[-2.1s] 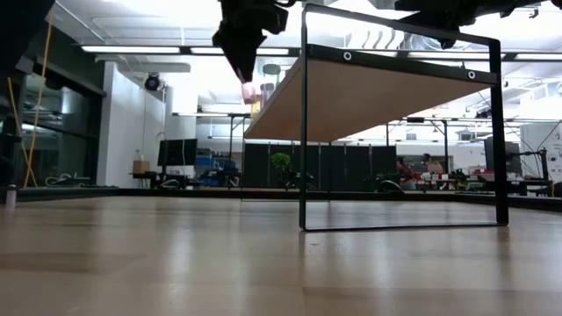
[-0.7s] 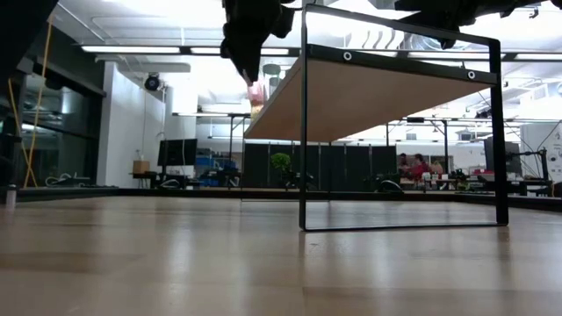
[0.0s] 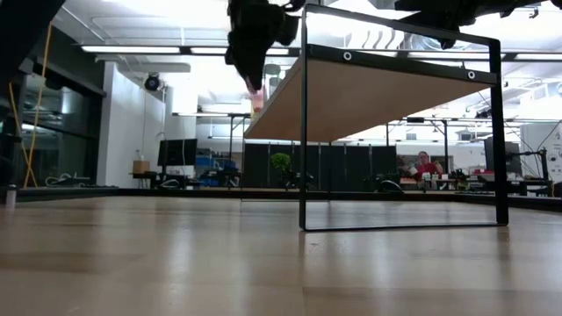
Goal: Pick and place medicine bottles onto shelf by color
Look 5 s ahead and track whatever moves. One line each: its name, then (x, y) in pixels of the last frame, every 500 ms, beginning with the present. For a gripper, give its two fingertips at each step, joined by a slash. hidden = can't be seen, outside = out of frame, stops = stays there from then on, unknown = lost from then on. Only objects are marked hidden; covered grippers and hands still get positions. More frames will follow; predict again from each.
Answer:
robot's left gripper: (253, 92)/(255, 89) (256, 98)/(258, 95) (256, 99)/(260, 95) (258, 99)/(263, 94) (264, 89)/(270, 82) (273, 49)/(279, 36) outside (237, 55)/(241, 43) (230, 90)/(234, 80) (239, 105)/(240, 104) (247, 105)/(247, 105)

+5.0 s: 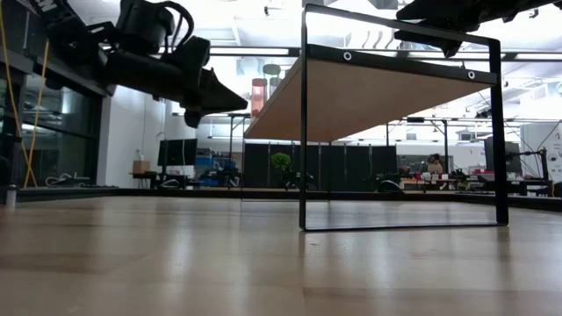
robot's left gripper: (247, 105)/(247, 105) (255, 108)/(255, 108) (253, 111)/(253, 111) (237, 53)/(237, 53) (210, 26)/(210, 26) (168, 57)/(168, 57) (164, 89)/(164, 89) (162, 112)/(162, 112) (158, 130)/(158, 130) (158, 125)/(158, 125) (143, 62)/(143, 62)
robot's right gripper: (395, 18)/(393, 36) (395, 18)/(393, 36) (395, 18)/(393, 36) (395, 21)/(394, 39) (393, 22)/(394, 38) (393, 20)/(393, 37) (399, 20)/(398, 37) (423, 26)/(420, 43) (448, 41)/(441, 60) (452, 66)/(441, 82) (453, 60)/(440, 75)

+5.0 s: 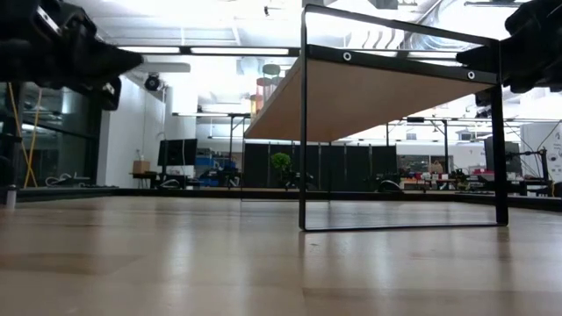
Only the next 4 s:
robot's left gripper: (143, 62)/(143, 62) (126, 56)/(126, 56) (119, 50)/(119, 50) stops
robot's right gripper: (453, 60)/(440, 75) (450, 60)/(438, 78) (444, 62)/(435, 81) stops

